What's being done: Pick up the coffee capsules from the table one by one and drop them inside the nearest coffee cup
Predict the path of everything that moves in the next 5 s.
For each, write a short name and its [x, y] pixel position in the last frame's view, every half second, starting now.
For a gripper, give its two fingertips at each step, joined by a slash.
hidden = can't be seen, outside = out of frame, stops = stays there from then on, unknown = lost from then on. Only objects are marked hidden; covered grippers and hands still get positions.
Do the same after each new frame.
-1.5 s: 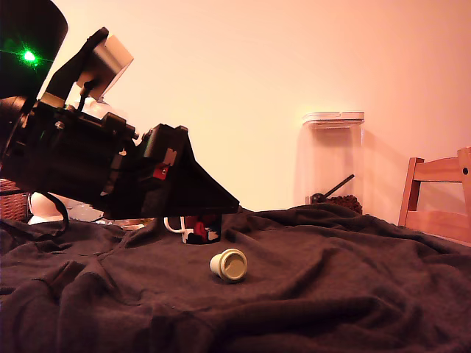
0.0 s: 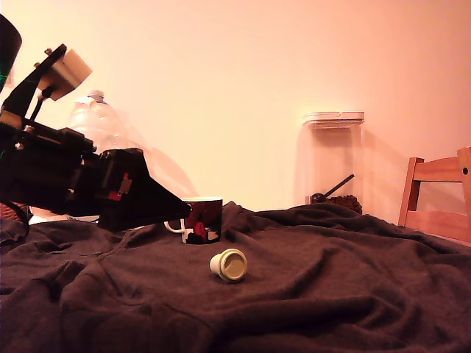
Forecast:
cream coffee capsule: [229, 265] [229, 265] [229, 265] [229, 265] [229, 265] [229, 265] [229, 265] [233, 265] [229, 255] [188, 202] [157, 160]
gripper: [158, 204]/[188, 207] [153, 220]/[187, 220] [169, 212]/[205, 212] [204, 225]/[239, 226] [218, 248]/[252, 250] [212, 268]/[245, 269] [216, 266]/[242, 268] [219, 266]/[238, 267] [213, 257]/[233, 259] [170, 183]/[189, 181] [144, 160]/[164, 158]

